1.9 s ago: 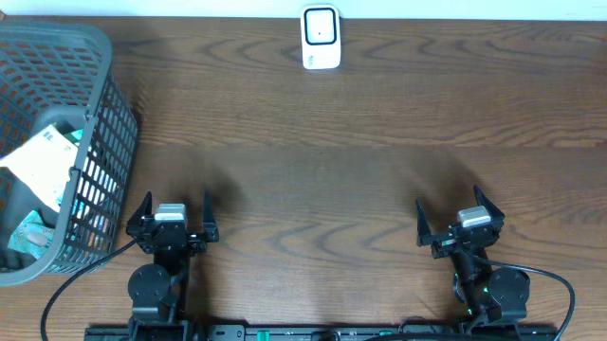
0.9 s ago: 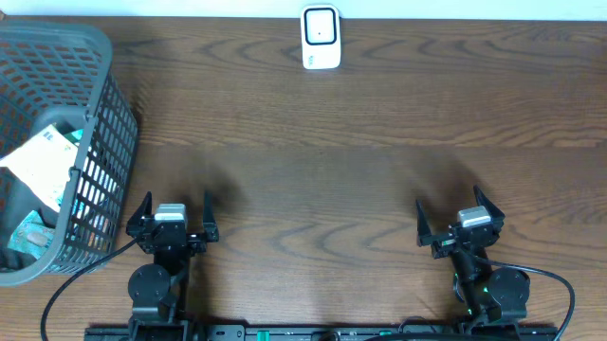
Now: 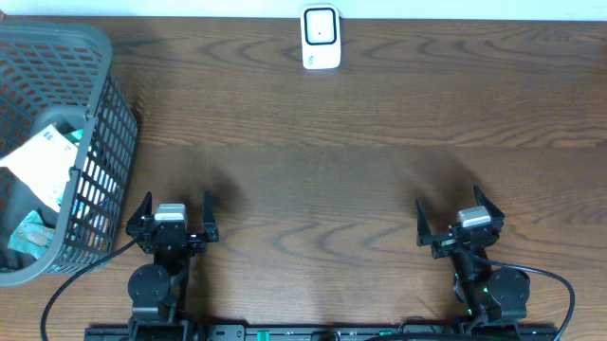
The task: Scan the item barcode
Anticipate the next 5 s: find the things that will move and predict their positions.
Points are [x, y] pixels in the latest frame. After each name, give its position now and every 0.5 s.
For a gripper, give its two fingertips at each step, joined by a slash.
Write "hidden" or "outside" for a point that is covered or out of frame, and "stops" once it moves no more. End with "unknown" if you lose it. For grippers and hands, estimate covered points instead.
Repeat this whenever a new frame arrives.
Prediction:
robot's left gripper: [151, 195]/[203, 193] [151, 195]/[203, 193] [151, 194]/[203, 194] [155, 198]/[205, 197] [147, 154]/[202, 155] [138, 105]/[199, 111] [132, 70]/[193, 71] outside/[16, 77] outside/[18, 148] [17, 202]/[48, 162] [33, 215]/[61, 177]

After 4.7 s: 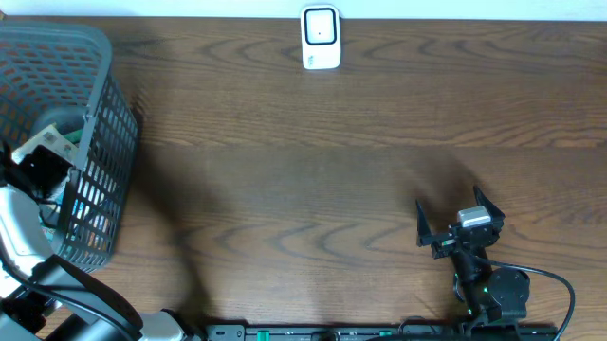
white snack bag: [53, 170] [52, 170] [52, 170] [35, 155] [40, 113] [81, 75] [242, 117] [309, 151] [310, 155] stops
robot's left gripper: [27, 205]/[58, 166] [46, 212]/[72, 176] [59, 196]/[69, 183] [39, 172]/[40, 170] outside [74, 91]/[76, 89] [237, 126]/[240, 125] [299, 158]/[301, 158] [288, 162]/[314, 153] [270, 126]/[299, 117] [183, 99]/[215, 84]

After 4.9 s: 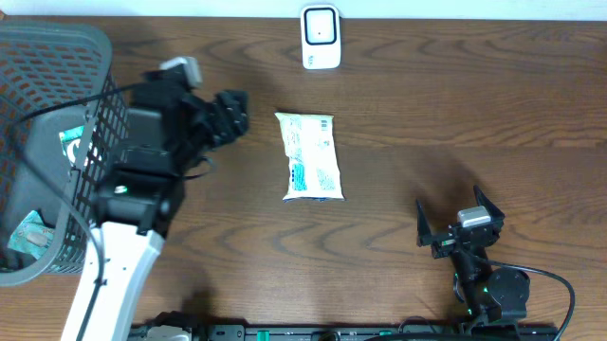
robot's left gripper: [207, 106]/[238, 93] [36, 108]/[69, 78] outside/[18, 133] [32, 157]/[56, 132] [59, 157]/[92, 137] [63, 153]/[97, 135] [74, 156]/[105, 138] [82, 165]/[107, 148] [74, 156]/[98, 140] [2, 117]/[33, 94] [98, 101]/[133, 87]

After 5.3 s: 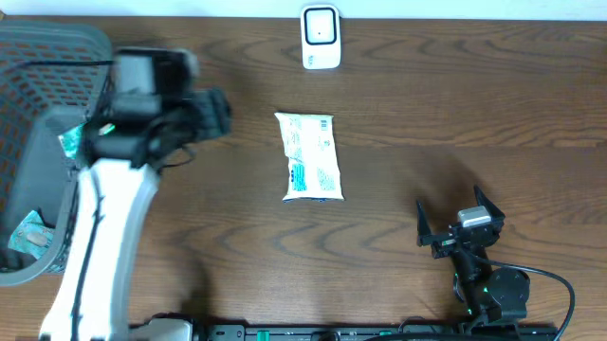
small teal and white tissue pack: [77, 141] [77, 141] [77, 141] [77, 141] [77, 141] [77, 141] [77, 141] hidden hidden hidden [110, 55]
robot's left gripper: [194, 117]/[225, 110] [243, 158]/[270, 152] [242, 163]/[278, 152] [243, 129]/[283, 116] [65, 81]/[112, 47] [18, 137]/[51, 97] [46, 141]/[79, 118] [65, 151]/[96, 132] [76, 147]/[86, 141] [20, 98]/[28, 92] [169, 66]/[178, 63]

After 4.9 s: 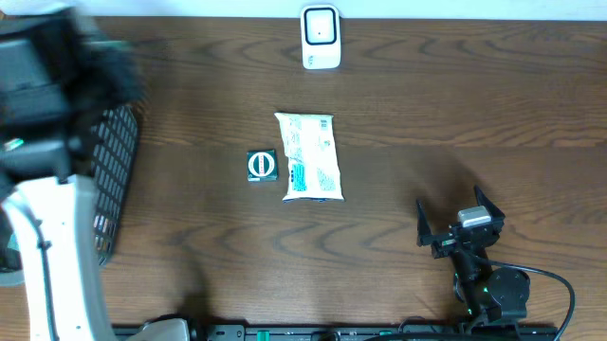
small teal and white tissue pack: [110, 55] hidden [358, 153] [365, 179] stops
robot's left gripper: [120, 64]/[129, 60] [322, 102]/[330, 101] [348, 143]/[375, 139] [347, 133]/[379, 129] [165, 53]/[203, 37] [4, 160]/[29, 123] [14, 221]/[34, 185] [28, 242]/[51, 210] [41, 253]/[63, 223] [48, 242]/[52, 238] [7, 169]/[11, 163]

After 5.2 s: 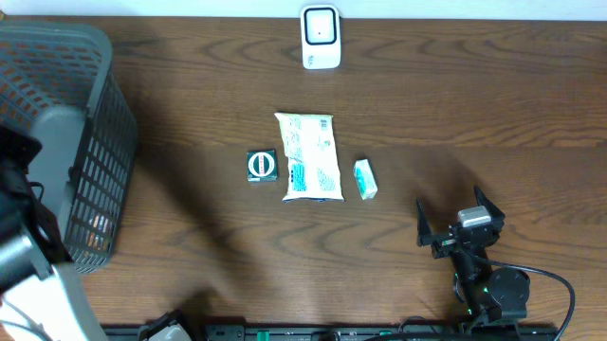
crinkled teal packet: hidden [159, 110] [214, 160] [235, 170] [247, 173] [253, 173] [249, 173] stops
robot's left gripper: outside [166, 126]/[172, 123] [210, 164]/[215, 163] [232, 170]/[252, 166] [237, 169]/[261, 165] [249, 168]/[273, 165] [240, 128]/[271, 122] [179, 118]/[213, 105] [66, 132]/[97, 107] outside outside

